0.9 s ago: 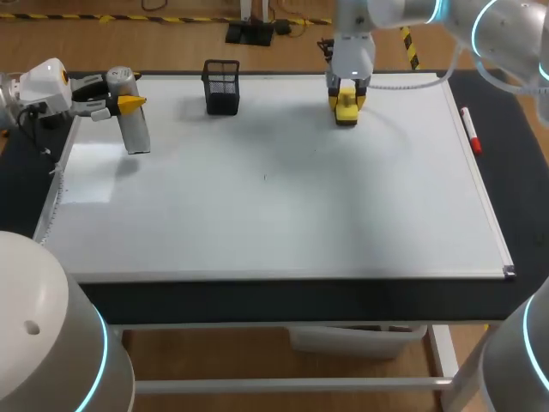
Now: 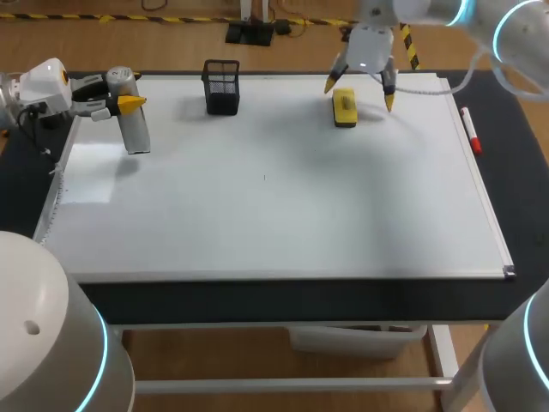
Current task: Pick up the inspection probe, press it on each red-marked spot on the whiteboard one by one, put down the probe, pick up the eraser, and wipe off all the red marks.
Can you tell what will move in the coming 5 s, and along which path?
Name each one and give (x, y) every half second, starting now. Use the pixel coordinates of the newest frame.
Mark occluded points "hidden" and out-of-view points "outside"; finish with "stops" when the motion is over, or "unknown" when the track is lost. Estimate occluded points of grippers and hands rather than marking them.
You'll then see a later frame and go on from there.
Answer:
gray cylindrical inspection probe: (130, 111) (130, 111) (130, 111) (130, 109) (132, 102) (141, 79) (165, 42) (193, 23) (211, 29) (215, 33) (216, 37)
robot's left gripper: (135, 86) (135, 86) (135, 86) (135, 86) (135, 86) (145, 54) (171, 14) outside (220, 3) (224, 6) (224, 9)
robot's right gripper: (358, 101) (380, 89) (395, 71) (409, 59) stops

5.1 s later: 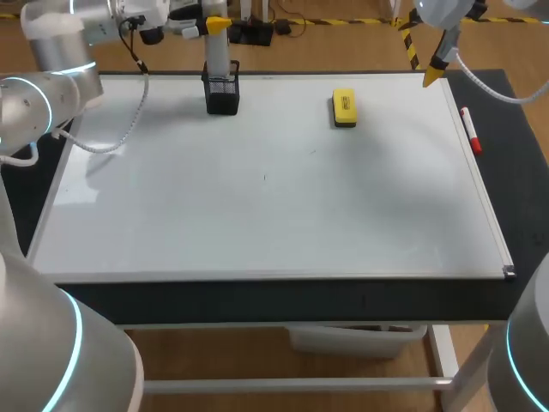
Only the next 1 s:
gray cylindrical inspection probe: (216, 38) (220, 45) (222, 55)
robot's left gripper: (225, 10) (229, 19) (231, 31)

